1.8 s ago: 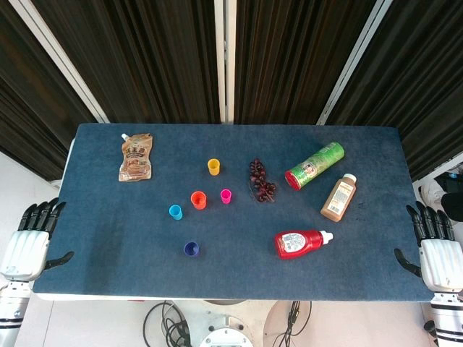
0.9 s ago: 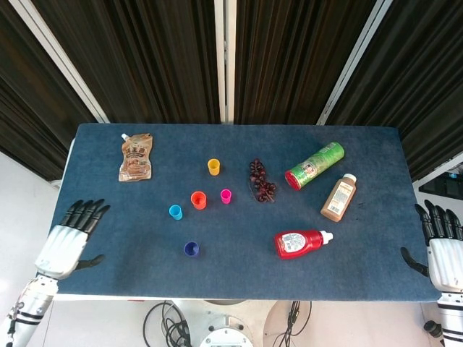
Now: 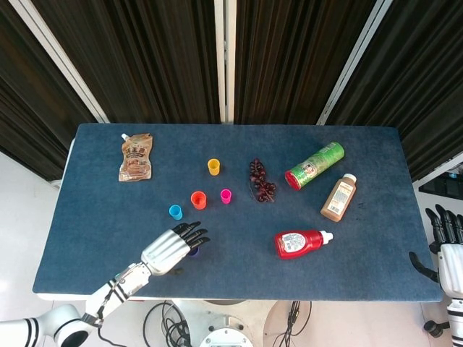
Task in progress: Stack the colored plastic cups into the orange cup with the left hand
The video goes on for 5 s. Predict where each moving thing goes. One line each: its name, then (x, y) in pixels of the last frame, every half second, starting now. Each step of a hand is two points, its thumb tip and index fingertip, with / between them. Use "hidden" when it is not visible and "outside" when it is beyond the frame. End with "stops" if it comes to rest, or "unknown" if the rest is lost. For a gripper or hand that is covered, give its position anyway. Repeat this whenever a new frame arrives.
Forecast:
dark blue plastic cup: (192, 249) (192, 249) (192, 249) (190, 243) (187, 214) (192, 197) (197, 197) stops
left robot hand: (182, 270)/(209, 239) (183, 265)/(206, 242) (185, 261)/(203, 244) (187, 252)/(200, 237) (187, 223)/(197, 207) (193, 207)/(202, 190) (197, 206)/(207, 189) (198, 206)/(209, 185) (201, 196)/(214, 169) (208, 178)/(218, 150) (212, 178)/(220, 152)
right robot hand: (411, 253)/(427, 209) (414, 252)/(432, 208) (417, 252)/(434, 208) (417, 252)/(434, 209) (414, 252)/(430, 210) (415, 252)/(432, 210) stops

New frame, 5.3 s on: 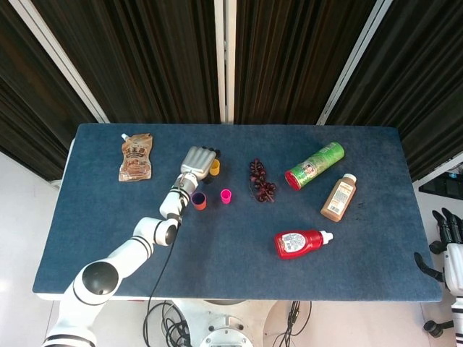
yellow plastic cup: (213, 167) (213, 168) (212, 167) (216, 172) (197, 189) (192, 194) (195, 195) (199, 198) stops
left robot hand: (212, 180)/(219, 155) (213, 178)/(218, 159) (212, 175)/(216, 158) (214, 180)/(222, 162) (195, 198)/(203, 180) (190, 203)/(198, 185) (193, 204)/(201, 186) (197, 206)/(206, 186) (191, 209)/(203, 183) (167, 225)/(178, 196) (170, 225)/(181, 195)

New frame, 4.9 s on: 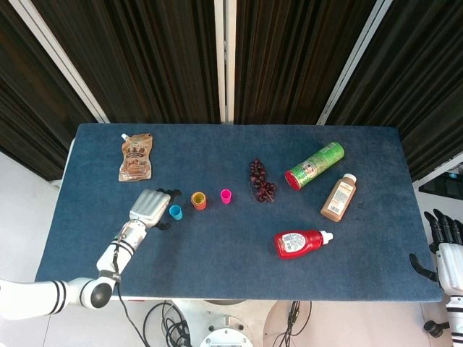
light blue plastic cup: (176, 212) (176, 212) (176, 211) (177, 210) (184, 195) (193, 194) (196, 194) (196, 198) (198, 199) hidden hidden
left robot hand: (169, 225)/(181, 194) (172, 225)/(181, 201) (174, 221)/(180, 201) (175, 218)/(180, 200) (183, 203)/(186, 184) (192, 202)/(196, 184) (195, 202)/(198, 184) (196, 205)/(202, 182) (204, 205)/(215, 178) (218, 206)/(228, 183) (222, 206)/(233, 184)
right robot hand: (411, 254)/(425, 213) (413, 255)/(427, 213) (415, 256)/(428, 214) (415, 257)/(429, 215) (415, 257)/(429, 214) (417, 258)/(432, 215) (418, 258)/(434, 215) (419, 258)/(435, 216) (421, 259)/(437, 217) (425, 260)/(442, 218) (427, 260)/(446, 218)

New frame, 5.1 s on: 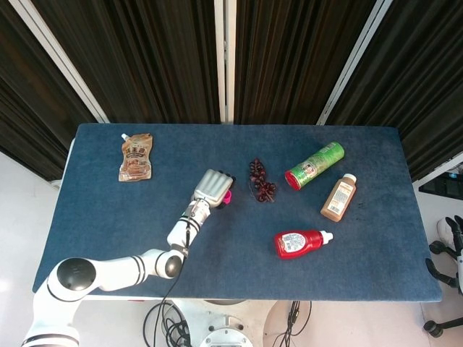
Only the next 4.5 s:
pink plastic cup: (226, 196) (226, 196) (226, 196) (228, 194) (205, 190) (195, 194) (197, 197) stops
left robot hand: (223, 205)/(233, 184) (224, 204)/(233, 186) (224, 204)/(233, 186) (226, 201)/(234, 184) (203, 198)/(211, 180) (194, 202)/(200, 184) (196, 204)/(202, 186) (193, 205)/(203, 177) (151, 214)/(159, 169) (74, 252)/(71, 202)
right robot hand: (428, 260)/(446, 218) (429, 261)/(447, 218) (430, 260)/(449, 219) (430, 260)/(449, 218) (422, 260)/(440, 218) (422, 259)/(439, 218) (423, 259)/(440, 218) (423, 259)/(439, 217) (416, 257)/(429, 215) (408, 257)/(417, 213)

